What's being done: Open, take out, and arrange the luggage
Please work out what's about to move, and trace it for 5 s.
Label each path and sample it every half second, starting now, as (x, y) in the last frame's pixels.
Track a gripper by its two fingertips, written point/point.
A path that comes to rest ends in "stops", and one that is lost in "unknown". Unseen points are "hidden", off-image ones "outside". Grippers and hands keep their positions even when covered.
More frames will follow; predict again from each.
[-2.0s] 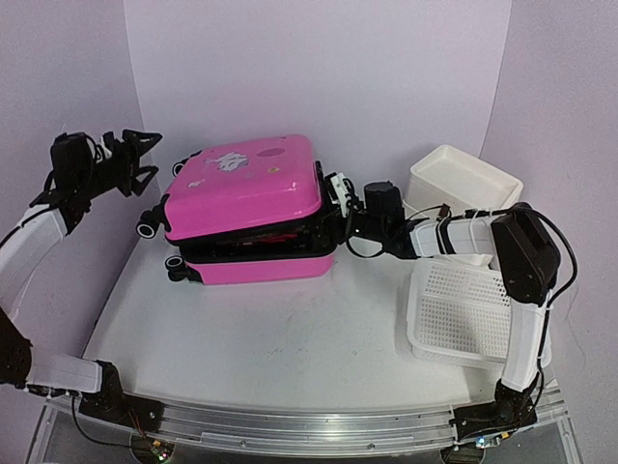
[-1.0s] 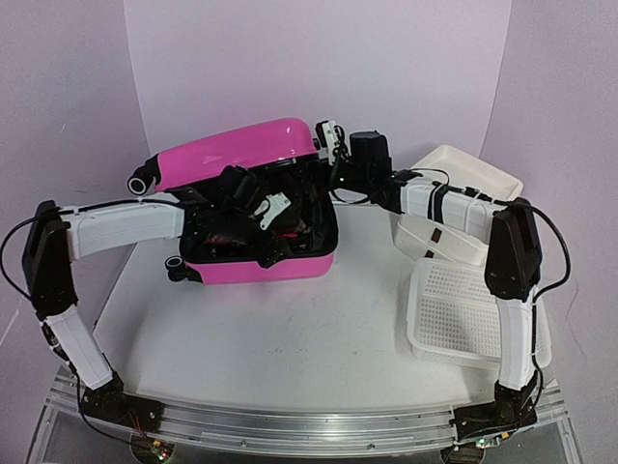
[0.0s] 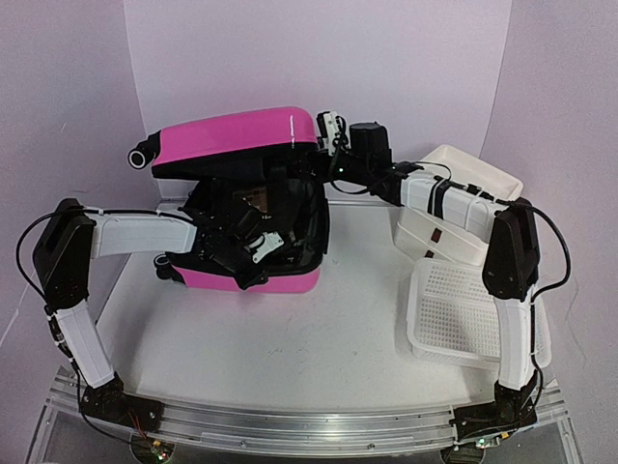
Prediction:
pink hard-shell suitcase: (240, 197) (233, 203) (231, 205) (230, 207) (230, 206) (234, 193) (236, 184) stops
square eyeshadow palette: (250, 202) (239, 210) stops
robot's left gripper: (260, 277)/(265, 285) (251, 287)/(260, 295) (225, 229)/(254, 226) (198, 211)/(197, 173) (209, 166)/(207, 145) (205, 106)/(208, 96) (217, 66)/(240, 51) (207, 66)/(230, 55) (188, 88)/(197, 70) (202, 117)/(216, 96) (180, 193)/(190, 175)
robot's right gripper: (290, 163)/(320, 157) (288, 162)/(318, 157) (286, 163)/(316, 158) (285, 163)/(315, 158) (284, 168)/(314, 162) (329, 191)/(363, 188) (378, 286)/(414, 270) (369, 289)/(406, 268) (306, 257)/(344, 243) (325, 267)/(362, 259) (368, 277)/(404, 267)

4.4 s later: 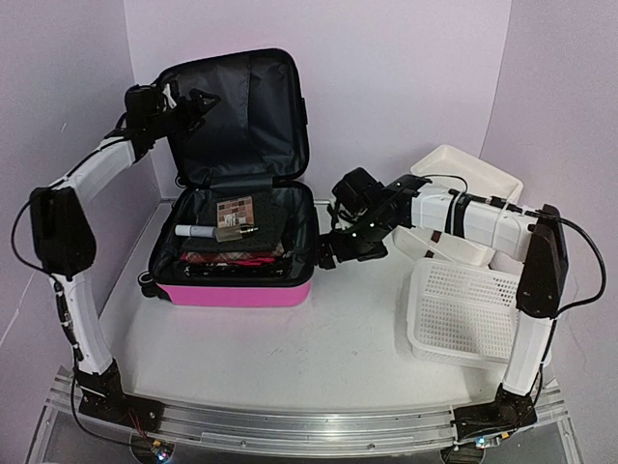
white three-drawer organizer: (456, 214) (456, 214) (456, 214) (456, 214) (456, 214) (456, 214) (438, 211) (413, 208) (404, 207) stops
robot's left gripper: (204, 120)/(218, 98) (178, 183)/(188, 165) (201, 247)/(215, 228) (181, 248)/(208, 237) (175, 249)/(203, 239) (177, 252)/(205, 241) (181, 256)/(208, 244) (180, 258)/(206, 247) (179, 258)/(205, 247) (203, 232)/(224, 227) (300, 214)/(325, 222)
robot's right gripper: (321, 264)/(358, 257) (365, 276)/(401, 266) (390, 285)/(426, 271) (433, 227)/(470, 224) (494, 171)/(523, 195) (505, 182)/(522, 208) (481, 201)/(490, 215) (444, 196)/(454, 209) (429, 186)/(453, 210) (434, 193)/(462, 211) (426, 199)/(445, 213)

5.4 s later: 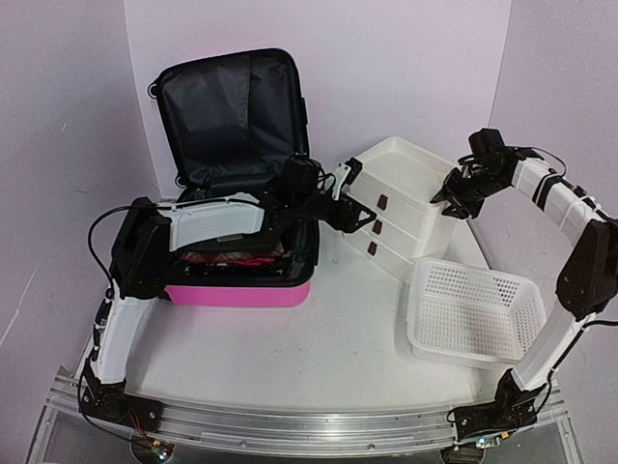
white perforated basket: (476, 314) (476, 314) (476, 314) (476, 314) (479, 318) (480, 321) stops
robot's left gripper: (356, 206)/(374, 217) (371, 212)/(386, 223) (355, 228)/(376, 237) (331, 217)/(354, 223) (327, 232)/(350, 235) (324, 227)/(346, 231) (321, 225)/(343, 229) (344, 215)/(365, 223) (361, 209)/(377, 218) (372, 207)/(375, 209) (350, 203)/(350, 203)
robot's right gripper: (433, 202)/(442, 212) (437, 202)/(443, 208) (413, 199)/(444, 218) (417, 285)/(454, 284) (423, 325)/(433, 323) (439, 310)/(479, 305) (429, 193)/(456, 210) (428, 201)/(436, 209) stops

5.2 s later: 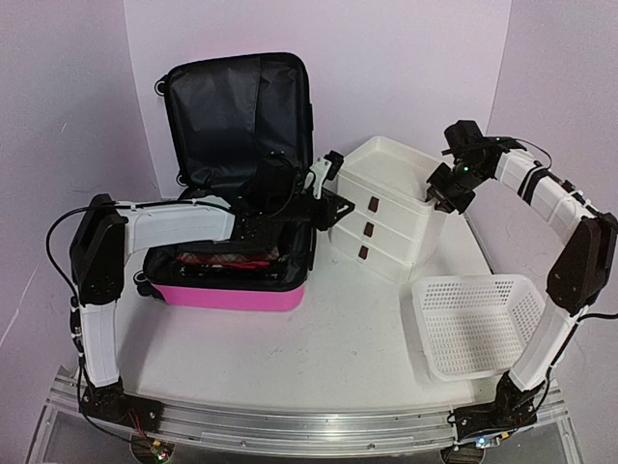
white three-drawer organizer: (392, 208) (392, 208) (391, 208) (388, 208) (384, 209) (380, 209) (377, 210) stops
gold-capped perfume bottle: hidden hidden hidden hidden hidden hidden (232, 235) (232, 235) (231, 230) (264, 199) (321, 192)
robot's left gripper: (346, 204)/(353, 208) (364, 209)/(376, 217) (373, 203)/(377, 206) (369, 207)/(370, 208) (350, 226)/(351, 226) (273, 190)/(300, 200) (226, 216)/(241, 233) (231, 223)/(238, 240) (235, 229)/(239, 240) (234, 161)/(243, 169) (350, 202)/(354, 221)

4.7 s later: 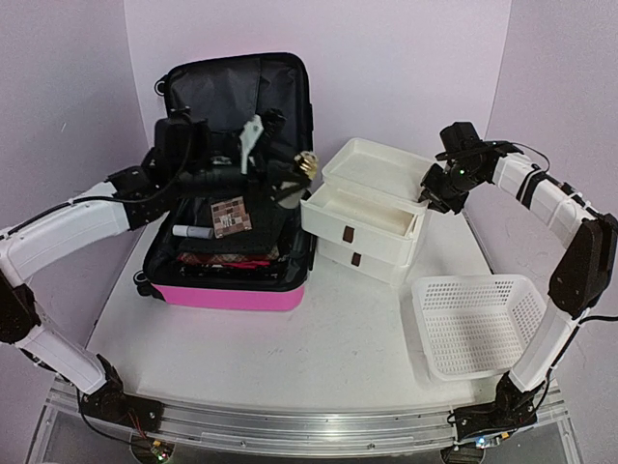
gold-capped perfume bottle: (296, 180) (345, 203) (358, 209) (359, 216) (360, 221) (361, 223) hidden hidden hidden hidden hidden
robot's left gripper: (300, 165)/(307, 179) (356, 203)/(358, 221) (359, 191)/(360, 209) (357, 200)/(355, 216) (357, 191)/(353, 219) (351, 184)/(357, 214) (325, 220)/(334, 222) (341, 218)/(346, 216) (362, 207)/(369, 205) (333, 228)/(351, 240) (345, 237)/(362, 249)

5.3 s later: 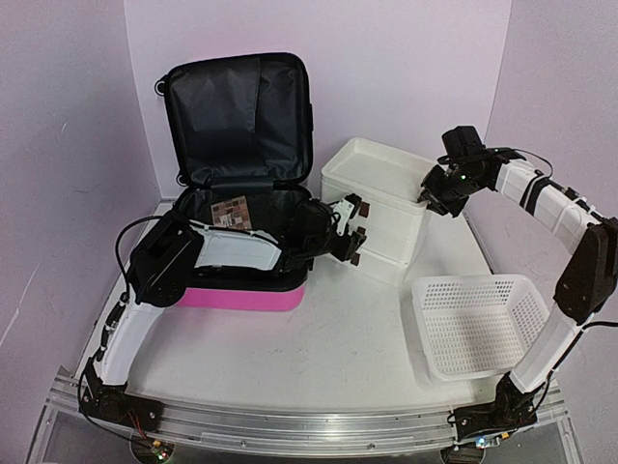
pale lavender cylindrical bottle: hidden hidden (193, 232) (193, 232) (193, 232) (193, 232) hidden (193, 232) (193, 232) (214, 218) (243, 200)
robot's left gripper: (347, 229)/(364, 240) (354, 233)/(365, 238) (360, 238)/(361, 238) (360, 252)/(360, 253) (356, 256)/(357, 257) (360, 266)/(369, 272) (256, 193)/(284, 193) (165, 222)/(186, 193) (186, 230)/(194, 214) (191, 238)/(195, 229) (188, 200)/(192, 189)
robot's right gripper: (420, 200)/(427, 206) (421, 199)/(427, 206) (425, 199)/(431, 206) (429, 199)/(435, 205) (432, 199)/(439, 204) stops

